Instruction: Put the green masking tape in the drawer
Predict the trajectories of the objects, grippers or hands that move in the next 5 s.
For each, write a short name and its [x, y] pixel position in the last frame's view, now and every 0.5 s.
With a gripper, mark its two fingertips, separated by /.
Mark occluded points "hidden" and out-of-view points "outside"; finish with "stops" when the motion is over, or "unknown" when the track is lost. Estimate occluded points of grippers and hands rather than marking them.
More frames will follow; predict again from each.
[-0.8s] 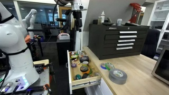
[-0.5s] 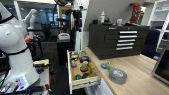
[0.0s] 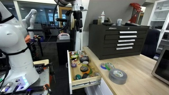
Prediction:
gripper: [81, 32]/[78, 31] [88, 38]/[84, 37] [96, 43]/[91, 42] [99, 44]/[93, 43] [99, 45]/[93, 44] [103, 51]/[97, 49] [108, 56]/[101, 54] [112, 60]/[104, 58] [111, 63]/[103, 60] [109, 66]/[103, 63] [106, 66]/[104, 65]

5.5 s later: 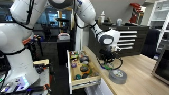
green masking tape roll: [109, 66] [102, 63] [95, 61] [88, 58] [80, 61] [75, 64] [75, 66] [77, 68] [76, 68] [75, 71] [75, 73]
gripper: [106, 65]/[105, 65] [108, 57]/[107, 57] [99, 56]/[98, 55] [85, 58]/[85, 57] [77, 60]/[76, 60] [72, 63]/[72, 63] [74, 66]/[73, 66] [75, 68]/[75, 67] [74, 67]/[74, 67] [74, 68]/[72, 67] [76, 67]/[72, 64]

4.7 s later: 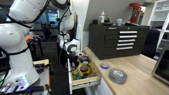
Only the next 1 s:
gripper: [75, 68]/[72, 66] [77, 65]/[72, 62] [80, 60]/[75, 57]

